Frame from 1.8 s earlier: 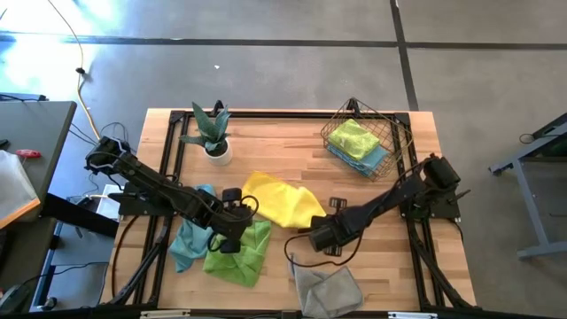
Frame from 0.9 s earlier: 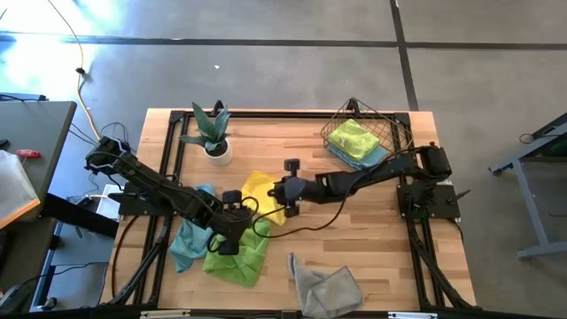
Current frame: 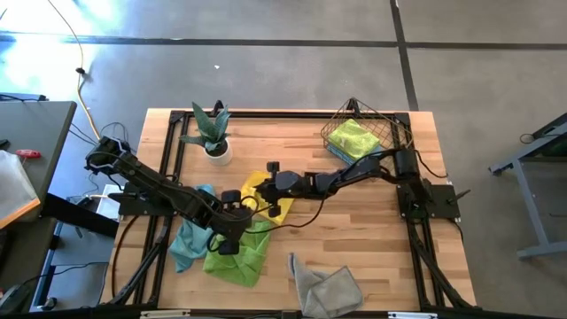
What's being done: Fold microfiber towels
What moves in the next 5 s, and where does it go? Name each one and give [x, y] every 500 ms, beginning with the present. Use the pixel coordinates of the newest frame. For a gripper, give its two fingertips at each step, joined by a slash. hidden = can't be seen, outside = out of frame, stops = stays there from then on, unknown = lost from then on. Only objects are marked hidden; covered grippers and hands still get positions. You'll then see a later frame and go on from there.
robot's left gripper: [245, 223]/[245, 227] [245, 223]/[245, 227] [246, 221]/[246, 225] [260, 211]/[260, 215] [271, 202]/[271, 206] [270, 200]/[271, 203] [258, 169]/[259, 172] [265, 184]/[266, 187] [255, 174]/[256, 177] [254, 176]/[255, 179] [253, 198]/[253, 202]
robot's right gripper: [253, 188]/[253, 188] [252, 188]/[252, 187] [259, 171]/[262, 161] [289, 204]/[289, 196] [281, 199]/[282, 195] [283, 200]/[283, 200] [284, 202]/[284, 202] [284, 201]/[284, 201] [283, 201]/[283, 201] [278, 200]/[278, 200] [272, 213]/[275, 205]

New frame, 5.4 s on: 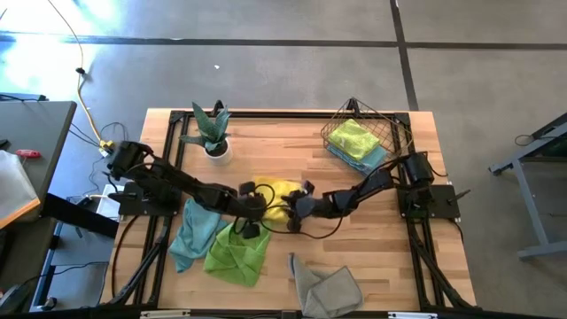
yellow microfiber towel: [276, 197] [284, 189] [284, 189] [284, 188] [284, 188] [284, 188] [284, 188] [284, 188] [286, 189] [286, 186] [286, 179]
robot's left gripper: [265, 211]/[265, 215] [273, 208]/[274, 211] [264, 185]/[265, 189] [254, 176]/[260, 183] [256, 182]/[262, 188] [251, 183]/[260, 189] [256, 181]/[267, 185] [266, 186]/[276, 188] [271, 190]/[276, 192] [280, 193]/[280, 193] [288, 192]/[288, 192]
robot's right gripper: [283, 207]/[286, 200] [300, 196]/[303, 188] [295, 198]/[298, 190] stops

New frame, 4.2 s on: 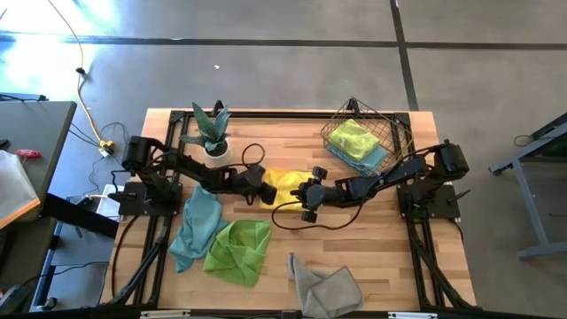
yellow microfiber towel: [286, 190] [286, 183] [286, 177] [290, 164] [320, 137] [348, 122] [349, 120] [346, 110] [338, 108] stops
robot's left gripper: [273, 191]/[273, 191] [284, 196]/[284, 196] [286, 188]/[286, 188] [294, 162]/[294, 162] [323, 128]/[323, 128] [355, 120]/[355, 120] [357, 126]/[357, 126] [346, 98]/[346, 98] [345, 103]/[345, 103] stops
robot's right gripper: [296, 197]/[298, 189] [296, 197]/[298, 188] [295, 197]/[298, 189] [326, 180]/[329, 172] [341, 179]/[344, 171] [356, 182]/[361, 175] [366, 169]/[372, 162] [369, 163]/[376, 157] [358, 161]/[364, 155] [350, 164]/[355, 158] [351, 165]/[352, 165]

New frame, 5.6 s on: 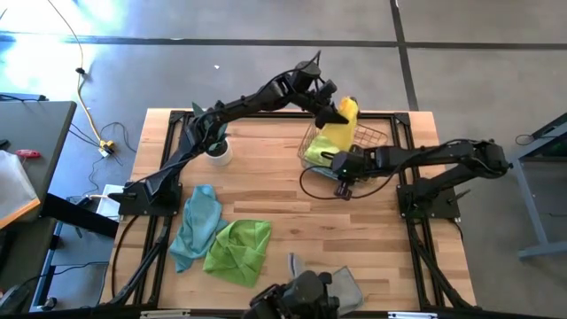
yellow microfiber towel: [340, 125] [340, 128] [348, 135] [353, 144] [351, 151] [352, 151] [350, 153] [345, 157] [341, 160] stops
robot's left gripper: [347, 122]/[347, 122] [347, 125]/[347, 125] [352, 152]/[352, 152] [358, 140]/[358, 140] [356, 146]/[356, 146] [359, 147]/[359, 147] [344, 150]/[344, 150] [328, 143]/[329, 144] [324, 143]/[326, 150] [316, 125]/[318, 134] [300, 121]/[302, 130]
robot's right gripper: [337, 176]/[337, 176] [335, 183]/[338, 176] [356, 164]/[361, 156] [360, 168]/[365, 161] [355, 168]/[359, 161] [354, 167]/[359, 159] stops

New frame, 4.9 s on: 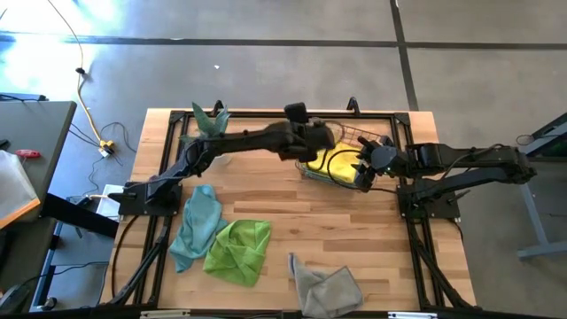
yellow microfiber towel: [338, 161] [338, 159] [335, 159] [334, 159] [336, 159] [345, 159] [353, 159] [357, 156] [357, 149] [358, 142] [358, 139]
wire basket: [339, 154] [340, 154] [340, 154] [340, 154] [342, 154] [350, 154] [358, 153] [362, 150] [364, 145] [366, 140] [366, 136]
folded blue towel: [333, 167] [334, 167] [334, 167] [334, 167] [336, 167] [344, 167] [352, 167] [356, 164] [357, 157] [358, 151] [358, 148]
robot's left gripper: [303, 119]/[305, 129] [291, 135]/[292, 143] [290, 145]/[291, 154] [269, 142]/[271, 153] [224, 147]/[230, 157] [213, 162]/[220, 170] [214, 166]/[221, 174] [214, 163]/[221, 171] [214, 163]/[221, 171] [214, 160]/[222, 168] [216, 167]/[222, 175]
robot's right gripper: [351, 164]/[356, 157] [339, 165]/[343, 158] [321, 171]/[325, 164] [320, 168]/[324, 161] [304, 168]/[306, 160] [288, 154]/[291, 147] [305, 152]/[308, 145] [327, 139]/[331, 132] [325, 188]/[328, 182] [357, 178]/[363, 171] [355, 175]/[361, 168]

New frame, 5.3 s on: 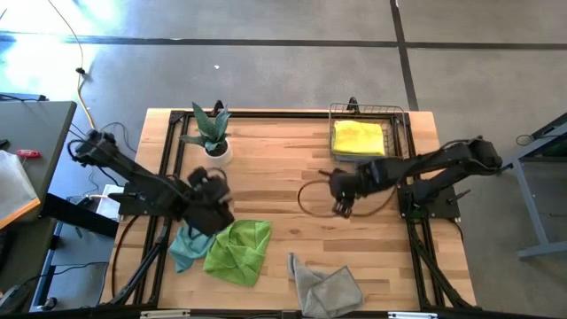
green microfiber towel: [238, 252] [238, 252] [238, 252] [239, 251] [245, 246] [270, 228] [297, 211] [304, 207] [311, 208] stops
robot's left gripper: [227, 189]/[232, 198] [224, 229]/[226, 239] [211, 253]/[210, 264] [211, 260]/[209, 271] [215, 257]/[214, 268] [238, 229]/[239, 239] [246, 207]/[249, 216] [259, 204]/[261, 214] [285, 213]/[282, 222] [292, 210]/[289, 218] [289, 210]/[288, 218]
robot's right gripper: [337, 198]/[340, 191] [302, 223]/[303, 214] [268, 234]/[267, 225] [265, 243]/[263, 235] [271, 236]/[271, 235] [305, 217]/[305, 217] [327, 203]/[327, 202] [325, 202]/[326, 194] [325, 213]/[327, 206] [340, 207]/[344, 200] [327, 215]/[330, 208]

